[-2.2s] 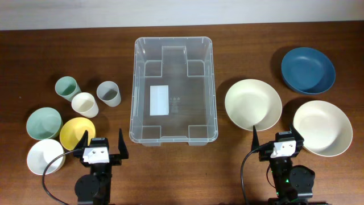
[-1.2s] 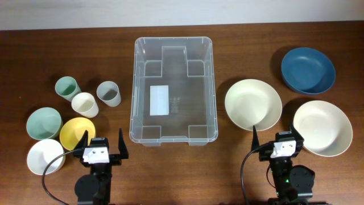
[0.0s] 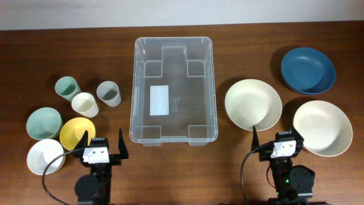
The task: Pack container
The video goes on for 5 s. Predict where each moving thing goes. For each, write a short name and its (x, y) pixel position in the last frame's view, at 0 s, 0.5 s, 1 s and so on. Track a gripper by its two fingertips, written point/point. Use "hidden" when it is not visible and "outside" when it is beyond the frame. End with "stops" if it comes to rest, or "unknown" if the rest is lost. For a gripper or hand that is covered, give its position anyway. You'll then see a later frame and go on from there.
large cream bowl: (253, 105) (253, 105) (253, 105) (253, 105) (253, 105) (253, 105) (251, 102) (249, 86) (245, 42) (181, 52) (178, 72)
robot's left gripper: (88, 131)/(119, 129) (87, 131)/(118, 129) (77, 128)/(110, 122) (80, 104)/(112, 100) (82, 101)/(113, 97) (82, 101)/(113, 97) (82, 101)/(113, 97) (83, 101)/(112, 97) (83, 101)/(112, 97) (51, 106)/(79, 92) (47, 109)/(76, 92)
robot's right gripper: (255, 126)/(286, 122) (255, 125)/(285, 123) (264, 106)/(297, 106) (256, 80)/(286, 82) (268, 92)/(292, 96) (262, 102)/(282, 106) (269, 104)/(272, 104) (268, 100)/(268, 100) (274, 40)/(274, 40) (205, 39)/(205, 39) (192, 65)/(195, 64)

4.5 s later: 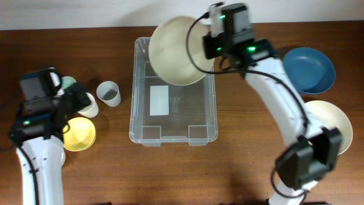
large cream bowl: (181, 51) (178, 71) (177, 82) (177, 82) (177, 82) (177, 82) (177, 82) (177, 82) (178, 82) stops
large blue bowl: (308, 71) (308, 71) (308, 71) (308, 71) (308, 71) (292, 65) (251, 49) (210, 34) (191, 38) (186, 54) (182, 71)
robot's left gripper: (54, 105)/(82, 92) (47, 109)/(76, 92) stops
robot's right gripper: (208, 38)/(208, 38) (194, 64)/(194, 64) (197, 43)/(213, 36) (273, 56)/(293, 54) (271, 77)/(289, 75) (281, 75)/(289, 75) (281, 62)/(281, 62) (201, 35)/(201, 35) (166, 79)/(166, 79) (167, 94)/(173, 82) (265, 34)/(285, 34)

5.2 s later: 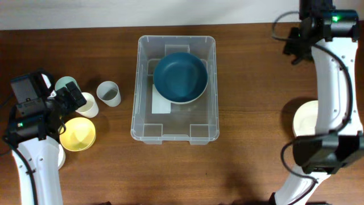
large cream bowl: (322, 128) (322, 128) (322, 128) (325, 122) (259, 34) (204, 53) (182, 64) (181, 70) (180, 76) stops
robot's left gripper: (47, 109)/(76, 92) (47, 109)/(76, 92) (47, 109)/(76, 93) (47, 109)/(76, 93) (47, 109)/(76, 93) (47, 109)/(76, 93) (47, 109)/(76, 93) (48, 111)/(77, 94) (84, 87)/(110, 79) (102, 92)/(126, 87) (112, 92)/(121, 90)
robot's right gripper: (293, 55)/(312, 61) (291, 104)/(307, 111) (296, 116)/(306, 121) (297, 107)/(297, 107) (214, 40)/(214, 40) (172, 78)/(172, 78) (170, 87)/(173, 79) (212, 38)/(238, 18) (299, 37)/(330, 43) (294, 41)/(322, 47) (294, 41)/(322, 48)

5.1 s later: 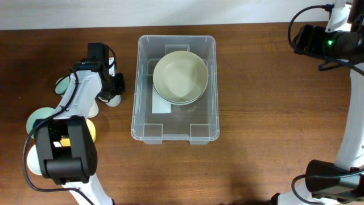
gray cup: (109, 94) (106, 84) hidden (191, 108) (193, 111) (194, 114) (194, 118) stops
robot's left gripper: (114, 91)/(120, 90) (116, 78)/(116, 78) (153, 72)/(153, 72) (201, 102)/(201, 102) (205, 109)/(205, 109) (206, 110)/(206, 110) (199, 114)/(209, 115) (194, 99)/(215, 102) (102, 75)/(129, 69) (87, 108)/(108, 98) (101, 108)/(101, 108)

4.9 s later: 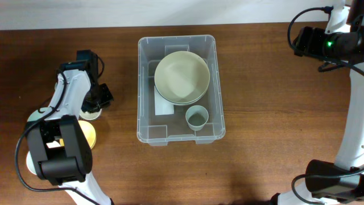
cream cup: (90, 109) (93, 92) (169, 93) (185, 104) (195, 114) stops
green cup: (68, 89) hidden (68, 89) (68, 89) (68, 89) (68, 89) (75, 92) (80, 91) (111, 70) (174, 87) (191, 100)
robot's left gripper: (100, 110)/(103, 109) (104, 89)/(105, 89) (184, 92)/(185, 92) (199, 108)/(199, 109) (190, 109)/(211, 113) (115, 74)/(142, 70) (72, 92)/(93, 81) (89, 93)/(89, 93) (121, 59)/(122, 59) (194, 88)/(195, 88) (202, 102)/(203, 102)

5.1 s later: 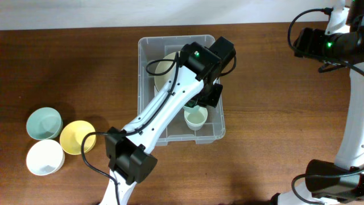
green cup: (192, 102) (192, 104) (195, 113) stops
small yellow bowl: (78, 137) (78, 137) (78, 137) (78, 137) (78, 137) (78, 137) (78, 137) (82, 133) (99, 112) (140, 97) (160, 109)
robot's left gripper: (203, 103)/(203, 103) (203, 104)/(205, 105) (166, 87)/(186, 88) (80, 89)/(99, 79) (70, 125)/(90, 112) (75, 139)/(96, 123) (81, 134)/(98, 119) (94, 127)/(94, 127) (113, 94)/(113, 94) (165, 94)/(165, 94) (178, 114)/(178, 114)

